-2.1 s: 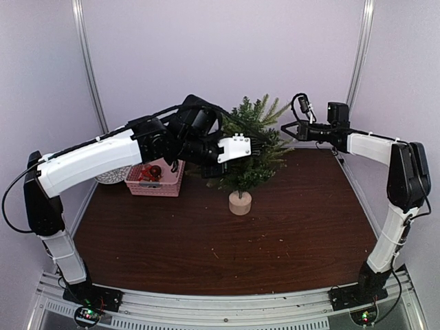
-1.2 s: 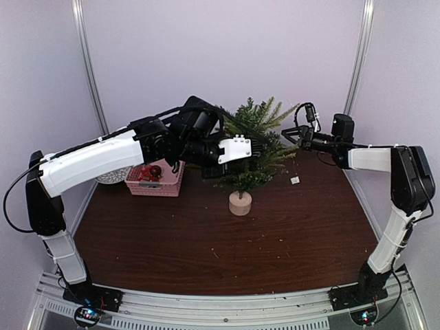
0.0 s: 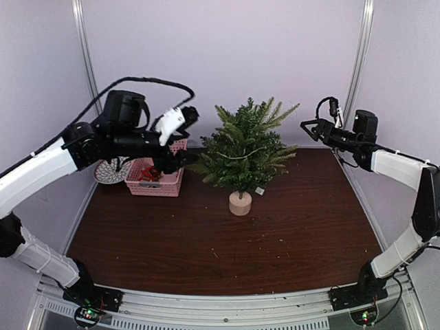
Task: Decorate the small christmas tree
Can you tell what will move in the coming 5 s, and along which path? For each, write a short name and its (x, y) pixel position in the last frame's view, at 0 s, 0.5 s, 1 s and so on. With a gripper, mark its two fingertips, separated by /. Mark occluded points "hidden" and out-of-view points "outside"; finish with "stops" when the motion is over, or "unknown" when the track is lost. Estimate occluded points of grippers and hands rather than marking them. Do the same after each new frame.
copper ball ornament: (155, 171) (155, 171) (155, 171) (155, 171) (155, 171) (155, 171) (156, 169) (163, 131) (174, 101) (197, 103) (218, 111)
robot's left gripper: (188, 136)/(198, 158) (143, 131)/(158, 132) (143, 154)/(157, 154) (147, 161)/(161, 161) (151, 168)/(163, 169) (151, 169)/(162, 170) (154, 171)/(162, 172) (155, 120)/(164, 122) (174, 99)/(183, 106) (198, 99)/(204, 109) (220, 112)/(226, 122)
robot's right gripper: (302, 124)/(313, 130) (319, 117)/(334, 121) (323, 132)/(339, 135) (322, 133)/(338, 135) (322, 133)/(338, 135) (322, 133)/(338, 136) (322, 134)/(338, 136) (321, 133)/(337, 135) (319, 131)/(334, 132) (309, 126)/(323, 122) (281, 122)/(294, 115)

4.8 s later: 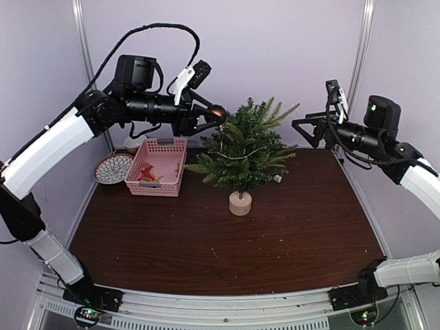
copper ball ornament: (216, 115) (222, 106) (222, 104) (221, 104) (221, 110) (219, 116) (225, 131) (230, 146) stops
robot's left gripper: (216, 111)/(221, 121) (222, 102)/(228, 112) (221, 97)/(227, 108) (221, 99)/(228, 109) (220, 105)/(227, 115) (218, 112)/(225, 122) (214, 117)/(220, 129) (210, 116)/(221, 133) (177, 123)/(191, 133) (149, 151)/(162, 154) (160, 160)/(169, 164)
robot's right gripper: (293, 123)/(306, 118) (264, 121)/(277, 112) (248, 117)/(261, 106) (231, 124)/(241, 113) (232, 123)/(238, 118) (234, 125)/(239, 120) (234, 125)/(239, 120) (234, 125)/(240, 120) (242, 117)/(248, 112) (257, 113)/(263, 107) (265, 122)/(271, 116)

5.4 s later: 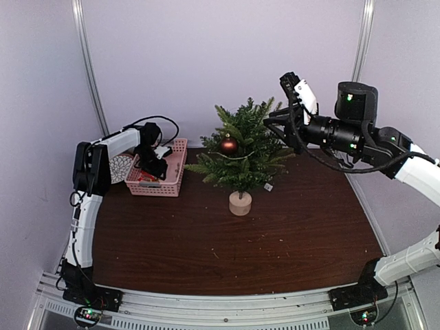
pink plastic basket: (157, 168) (154, 188) (153, 193) stops
gold berry sprig: (177, 168) (176, 185) (176, 190) (175, 190) (175, 190) (173, 194) (174, 182) (177, 165) (192, 165) (213, 178) (216, 180)
red star ornament: (146, 173) hidden (144, 192) stops
gold star ornament: (153, 179) (148, 203) (146, 208) stops
robot's left gripper: (157, 176)/(165, 180) (151, 203)/(159, 209) (155, 188)/(164, 193) (168, 184)/(178, 187) (176, 185)/(185, 187) (177, 191)/(180, 191) (176, 191)/(177, 191) (169, 162)/(169, 162) (201, 151)/(201, 151) (223, 174)/(223, 174) (226, 176)/(226, 176)
robot's right gripper: (266, 121)/(271, 116) (267, 121)/(272, 116) (289, 122)/(295, 118) (296, 118)/(302, 117) (305, 119)/(311, 119) (303, 116)/(309, 115) (303, 114)/(309, 113) (289, 114)/(294, 114) (262, 125)/(265, 123) (233, 162)/(234, 156) (229, 167)/(230, 163)

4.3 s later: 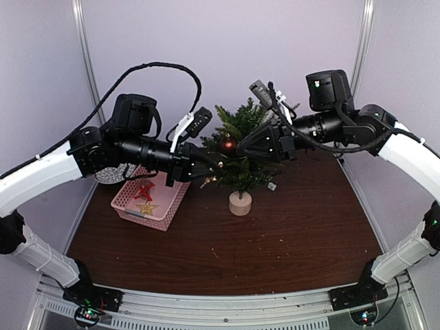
gold berry sprig: (212, 177) (215, 179) (218, 182) (220, 184) (248, 163) (302, 122) (290, 118) (298, 131) (295, 136) (289, 140) (289, 144)
robot's left gripper: (220, 171)/(220, 171) (226, 176)/(226, 176) (228, 174)/(228, 174) (228, 173)/(228, 173) (208, 149)/(216, 168) (181, 135)/(199, 143) (183, 138)/(202, 144) stops
robot's right gripper: (238, 151)/(240, 147) (229, 167)/(230, 162) (228, 169)/(229, 165) (228, 167)/(228, 167) (252, 150)/(252, 150) (317, 111)/(317, 111) (299, 112)/(299, 112) (312, 122)/(312, 122) (301, 133)/(301, 133) (301, 131)/(302, 131) (302, 136)/(302, 136)

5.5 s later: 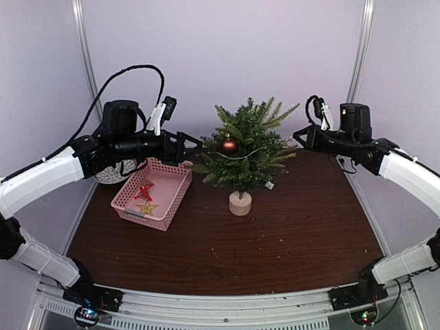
gold berry sprig: (285, 143) (282, 141) (283, 137) (280, 140) (283, 140) (297, 135) (291, 129) (282, 138) (277, 143) (276, 144) (275, 146)
robot's right gripper: (295, 135)/(295, 136) (291, 132)/(291, 132) (292, 128)/(292, 128) (288, 135)/(288, 135) (292, 131)/(292, 131) (305, 129)/(305, 129) (301, 121)/(301, 121) (290, 130)/(290, 130) (284, 136)/(285, 136) (277, 140)/(277, 140) (282, 134)/(288, 136)

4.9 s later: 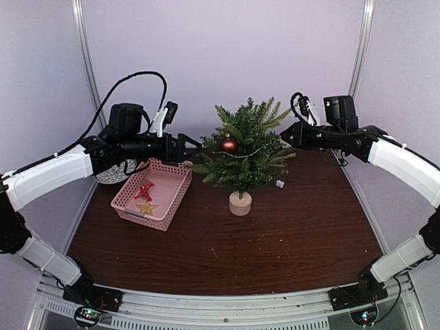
copper ball ornament: (229, 145) (229, 145) (229, 145) (229, 145) (229, 145) (229, 145) (223, 141) (215, 136) (214, 136) (220, 140) (221, 142)
robot's left gripper: (182, 145)/(201, 147) (167, 151)/(186, 152) (176, 197)/(195, 213) (201, 228)/(218, 247) (223, 221)/(236, 232) (233, 218)/(241, 223) (229, 212)/(235, 215) (219, 207)/(226, 209) (216, 209)/(225, 213) (220, 207)/(230, 211) (220, 207)/(230, 211)
robot's right gripper: (281, 136)/(285, 138) (295, 132)/(307, 136) (297, 176)/(308, 178) (304, 190)/(314, 191) (305, 194)/(315, 195) (305, 195)/(314, 195) (300, 203)/(307, 203) (294, 199)/(302, 198) (289, 179)/(296, 178) (295, 147)/(302, 148) (294, 144)/(298, 145)

